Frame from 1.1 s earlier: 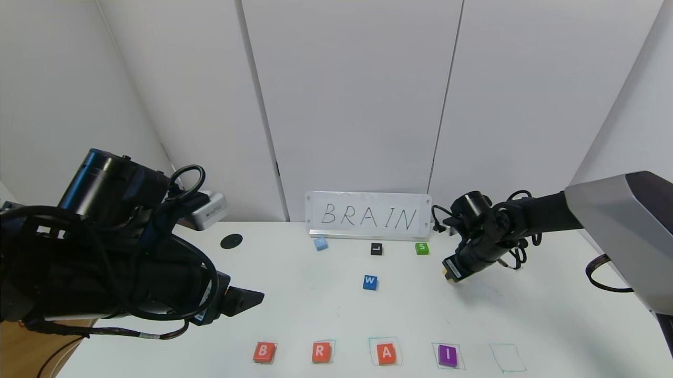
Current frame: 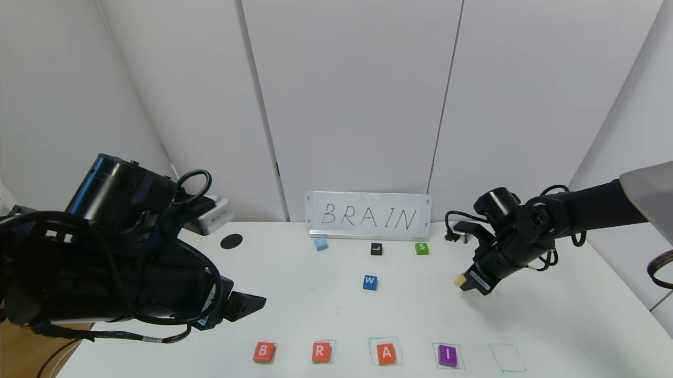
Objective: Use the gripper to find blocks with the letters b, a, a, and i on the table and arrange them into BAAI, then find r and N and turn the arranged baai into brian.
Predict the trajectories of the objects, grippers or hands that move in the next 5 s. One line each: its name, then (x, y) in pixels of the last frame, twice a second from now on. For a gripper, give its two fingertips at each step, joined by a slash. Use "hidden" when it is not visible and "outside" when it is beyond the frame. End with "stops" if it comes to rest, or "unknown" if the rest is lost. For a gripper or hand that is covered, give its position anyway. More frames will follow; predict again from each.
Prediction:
yellow letter N block: (462, 281) (479, 291) (500, 309) (509, 328) (511, 339) (511, 348) (512, 357) stops
robot's left gripper: (207, 280)/(260, 303) (207, 281)/(261, 305) (208, 283)/(261, 307) (212, 284)/(262, 312) (216, 290)/(265, 321) (216, 290)/(265, 321) (220, 296)/(268, 330) (221, 299)/(269, 332) (225, 303)/(271, 338) stops
robot's right gripper: (466, 291)/(473, 284) (495, 312)/(497, 300) (511, 325)/(512, 312) (520, 341)/(515, 325) (528, 356)/(522, 339) (528, 357)/(522, 340) (527, 373)/(520, 355) outside/(518, 361) outside/(515, 360) outside/(510, 350) outside/(508, 347)

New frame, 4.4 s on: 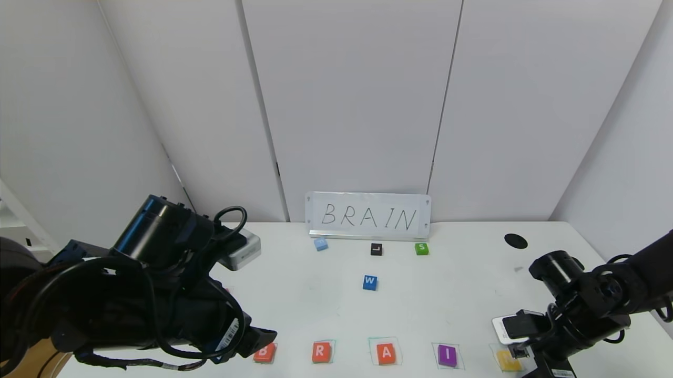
robot's left gripper: (225, 303)/(272, 338) (225, 303)/(272, 338) (221, 298)/(269, 333) (218, 291)/(267, 325) (221, 277)/(272, 307) (87, 226)/(162, 226) (0, 222)/(85, 223) outside outside stops
robot's right gripper: outside/(510, 352) outside/(508, 347) outside/(511, 343) (508, 346)/(521, 306) (507, 329)/(530, 297) (572, 222)/(640, 221) outside outside stops

